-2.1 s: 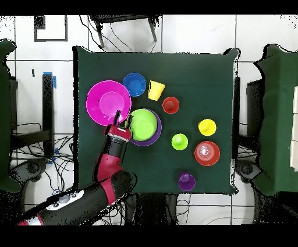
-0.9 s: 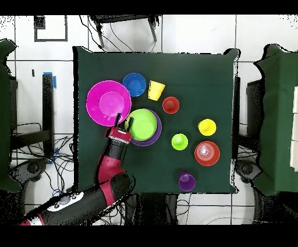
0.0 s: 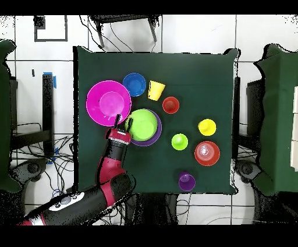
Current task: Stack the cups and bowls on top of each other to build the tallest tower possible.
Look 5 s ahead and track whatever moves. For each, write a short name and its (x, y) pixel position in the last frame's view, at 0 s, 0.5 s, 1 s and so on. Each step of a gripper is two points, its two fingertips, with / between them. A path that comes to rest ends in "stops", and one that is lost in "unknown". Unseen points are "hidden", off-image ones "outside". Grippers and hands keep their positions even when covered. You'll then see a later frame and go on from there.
green bowl: (142, 125) (142, 125) (142, 125) (142, 125) (143, 126) (143, 126) (144, 126) (144, 126) (144, 127) (147, 128) (149, 130)
purple bowl: (143, 127) (143, 127) (143, 127) (143, 127) (144, 128) (144, 128) (144, 128) (145, 128) (146, 129) (148, 130) (151, 131)
gripper: (121, 115)/(130, 118) (121, 115)/(129, 118) (122, 115)/(131, 118) (123, 115)/(131, 117) (124, 115)/(132, 117) (125, 115)/(133, 117) (125, 115)/(133, 117) (124, 115)/(133, 118) (125, 116)/(134, 118) (127, 118)/(136, 120) (129, 121)/(138, 123)

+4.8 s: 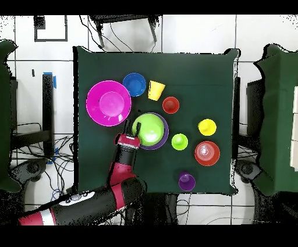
gripper: (129, 120)/(138, 123) (131, 122)/(139, 125) (128, 127)/(137, 129) (126, 129)/(135, 131) (135, 129)/(143, 131) (138, 130)/(147, 132) (138, 130)/(147, 132) (139, 129)/(148, 132) stops

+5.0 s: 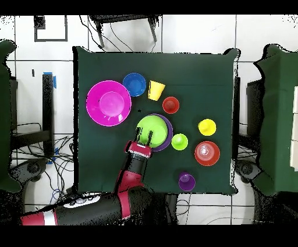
gripper: (141, 128)/(150, 132) (140, 129)/(149, 132) (140, 128)/(148, 131) (137, 128)/(145, 131) (132, 128)/(141, 130) (130, 127)/(139, 129) (130, 130)/(138, 132) (129, 130)/(138, 133) (129, 130)/(137, 133) (129, 130)/(138, 132) (133, 132)/(142, 134)

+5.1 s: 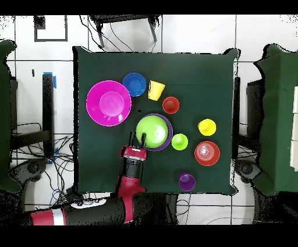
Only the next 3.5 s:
gripper: (134, 132)/(143, 134) (140, 135)/(149, 137) (139, 139)/(148, 142) (136, 142)/(145, 144) (135, 141)/(145, 144) (133, 138)/(142, 140) (132, 139)/(140, 142) (129, 151)/(137, 155)

